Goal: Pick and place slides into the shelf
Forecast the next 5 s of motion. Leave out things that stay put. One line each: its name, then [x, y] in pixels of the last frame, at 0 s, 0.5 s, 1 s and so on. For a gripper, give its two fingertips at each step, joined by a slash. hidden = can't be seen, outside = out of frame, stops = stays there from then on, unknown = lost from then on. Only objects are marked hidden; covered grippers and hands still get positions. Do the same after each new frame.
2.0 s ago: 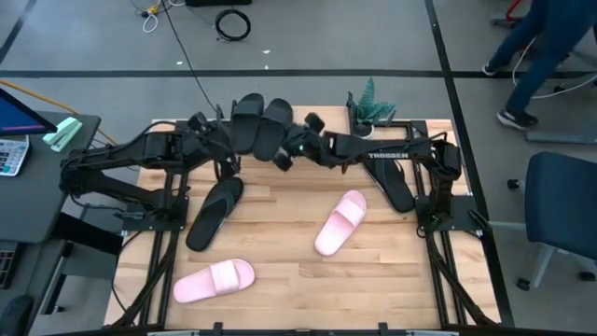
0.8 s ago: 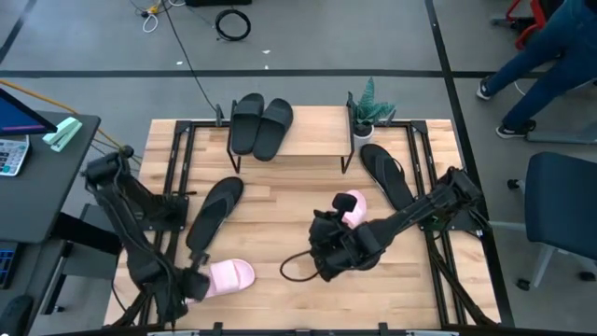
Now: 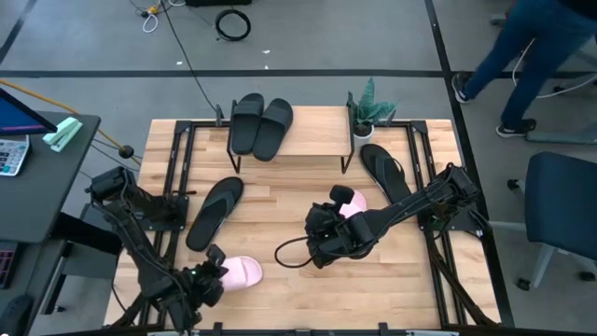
pink slide: [222, 277] [222, 277] [222, 277] [222, 277] [232, 270] [245, 252] [259, 231] [285, 185] [317, 139] [310, 115] [309, 118]
robot's left gripper: [227, 271]/[226, 272] [228, 267]/[227, 269] [224, 273]/[221, 280] [223, 274]/[219, 284] [235, 263]/[232, 270] [249, 242]/[249, 243] [259, 226]/[259, 226] [281, 180]/[281, 180] [313, 119]/[313, 119] [310, 103]/[310, 103] [307, 108]/[307, 108]
robot's right gripper: [314, 204]/[315, 203] [314, 206]/[315, 205] [314, 206]/[315, 205] [314, 206]/[315, 205] [314, 206]/[315, 205] [314, 206]/[315, 205] [314, 206]/[315, 205] [331, 197]/[331, 197] [367, 201]/[367, 201] [377, 189]/[378, 189] [376, 188]/[377, 188]

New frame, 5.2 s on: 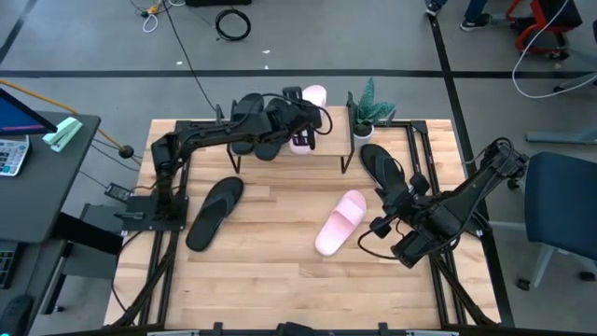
pink slide: [340, 222] [340, 222] [340, 222] [340, 222] [340, 222] [340, 222] [341, 221] [345, 218] [339, 232] [328, 225] [326, 176]
robot's left gripper: [306, 108]/[306, 108] [299, 111]/[300, 117] [312, 106]/[313, 118] [298, 147]/[299, 156] [266, 177]/[266, 184] [267, 204]/[265, 211] [266, 207]/[264, 214] [259, 207]/[258, 214] [256, 217]/[255, 225] [256, 211]/[255, 219] [249, 192]/[247, 202]
robot's right gripper: [376, 189]/[376, 189] [367, 198]/[368, 197] [345, 236]/[346, 236] [330, 239]/[331, 237] [346, 231]/[350, 227] [341, 223]/[346, 216] [347, 210]/[351, 203] [351, 199]/[352, 197] [354, 213]/[354, 213] [330, 219]/[330, 219] [322, 162]/[322, 162]

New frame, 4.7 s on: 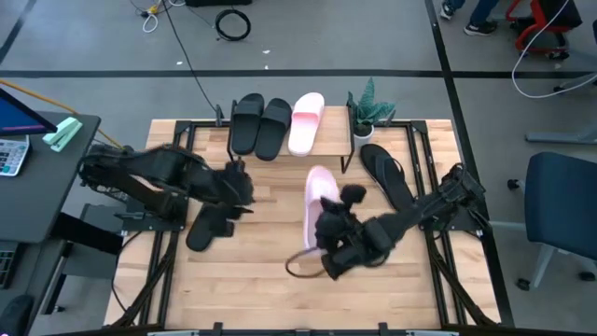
pink slide: [321, 210] [329, 153] [337, 136] [339, 129] [337, 127] [336, 126] [334, 123] [336, 123] [335, 124] [330, 124] [325, 125]
robot's left gripper: [255, 203]/[253, 212] [246, 190]/[244, 200] [243, 190]/[241, 201] stops
robot's right gripper: [322, 197]/[322, 197] [328, 142]/[328, 142] [339, 117]/[339, 117] [331, 108]/[331, 108] [329, 113]/[329, 111] [330, 115]/[330, 108] [323, 128]/[326, 123] [333, 133]/[333, 133] [336, 124]/[336, 124] [322, 129]/[322, 129] [316, 130]/[316, 130]

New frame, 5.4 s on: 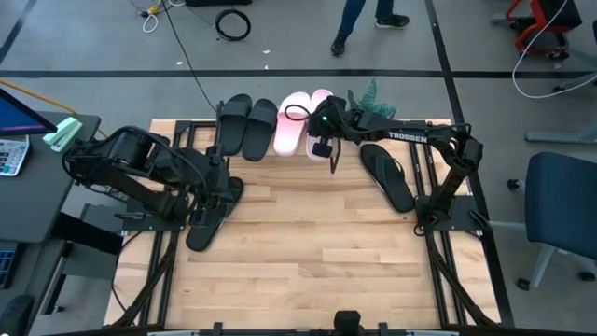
pink slide: [292, 124] [290, 124] [293, 125] [294, 125] [289, 125] [284, 127] [285, 129] [284, 129] [280, 129] [278, 129] [274, 132]
pink slide: [321, 125] [319, 124] [322, 125] [323, 125] [318, 125] [314, 127] [315, 129] [314, 130] [309, 130] [307, 130] [304, 133]
wooden shelf with black frame: [279, 133] [278, 133] [280, 134] [281, 134] [277, 134] [272, 137] [272, 138] [271, 139] [268, 139] [266, 138] [262, 141]
black slide: [234, 124] [233, 124] [235, 125] [236, 125] [232, 126] [226, 128] [227, 130] [226, 130] [223, 130] [221, 130] [217, 131]
black slide: [259, 130] [258, 130] [261, 130] [262, 131] [258, 131] [252, 133] [253, 135] [252, 135] [249, 135] [247, 135] [242, 137]
robot's right gripper: [318, 127]/[318, 127] [313, 127]/[313, 127] [316, 127]/[316, 127] [329, 108]/[329, 108] [335, 97]/[335, 97] [325, 105]/[325, 105] [329, 103]/[329, 103] [328, 117]/[328, 117] [322, 124]/[322, 124] [320, 127]/[320, 127] [313, 124]/[313, 124]

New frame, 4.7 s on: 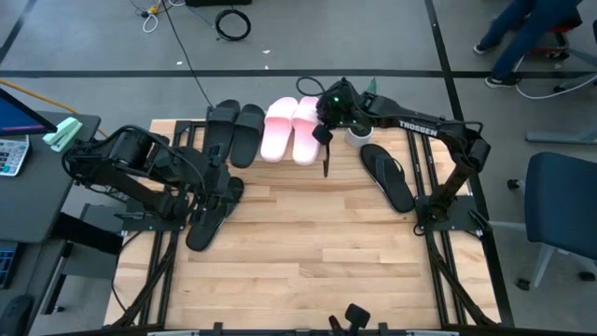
robot's left gripper: [242, 189]/[239, 201] [243, 186]/[241, 197] [244, 177]/[243, 189] [241, 196]/[240, 207] [248, 222]/[247, 231] [252, 220]/[254, 228] [255, 218]/[257, 224] [240, 220]/[243, 226] [211, 225]/[215, 231] [218, 217]/[221, 222] [225, 212]/[229, 217]
robot's right gripper: [319, 125]/[319, 125] [314, 129]/[314, 129] [318, 122]/[318, 122] [347, 176]/[347, 176] [360, 209]/[362, 207] [345, 213]/[348, 209] [343, 213]/[346, 208] stops

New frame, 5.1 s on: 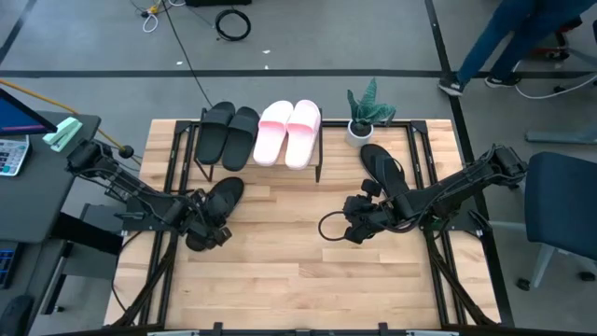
black flip-flop: [215, 213] [215, 213] [213, 210] [222, 196] [227, 183] [234, 185] stops
robot's left gripper: [226, 211]/[229, 217] [226, 210]/[229, 215] [228, 203]/[231, 207] [245, 186]/[245, 186] [239, 174]/[243, 176] [242, 191]/[248, 194] [248, 178]/[248, 179] [245, 176]/[247, 177] [244, 176]/[248, 178] [249, 181]/[250, 182] [215, 201]/[215, 202]

